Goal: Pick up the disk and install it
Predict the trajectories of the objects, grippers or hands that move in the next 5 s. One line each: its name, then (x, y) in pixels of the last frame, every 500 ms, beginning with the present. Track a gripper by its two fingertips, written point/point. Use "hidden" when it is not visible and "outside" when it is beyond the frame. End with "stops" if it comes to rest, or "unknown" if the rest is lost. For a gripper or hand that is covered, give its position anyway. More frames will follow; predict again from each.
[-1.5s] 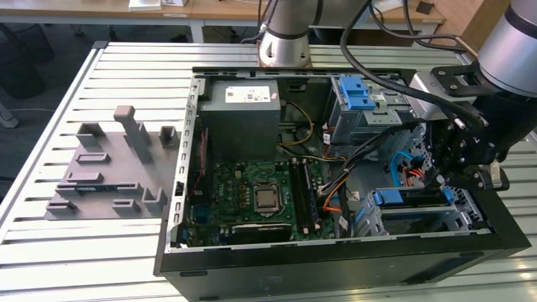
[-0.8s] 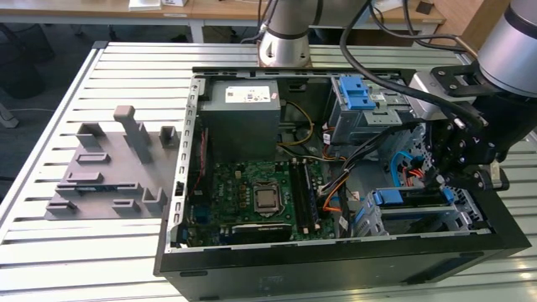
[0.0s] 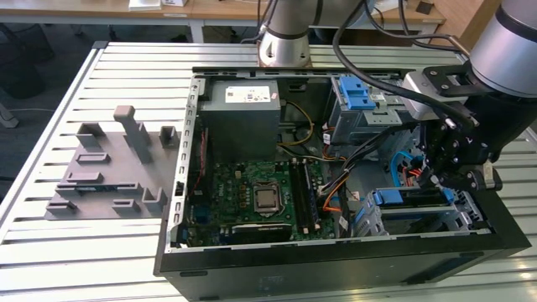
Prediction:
gripper: (426, 183)/(426, 184) (422, 184)/(422, 184) (420, 184)/(420, 184) (421, 181)/(422, 181) (423, 177)/(423, 177) (425, 173)/(425, 173) (423, 172)/(423, 173) (422, 170)/(422, 170) (422, 165)/(423, 166) (421, 162)/(421, 163) (419, 157)/(419, 158)

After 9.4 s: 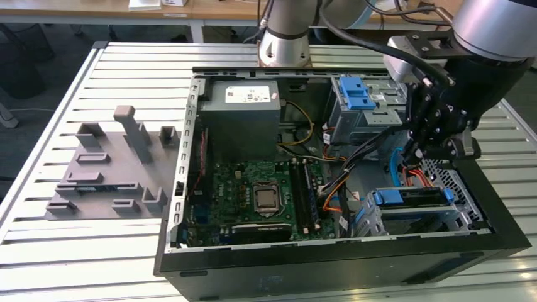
gripper: (410, 157)/(412, 161) (411, 161)/(413, 164) (412, 165)/(414, 169) (413, 168)/(415, 171) (414, 170)/(416, 174) (415, 174)/(416, 177) (415, 176)/(417, 180) (415, 179)/(417, 183) (415, 182)/(417, 186) stops

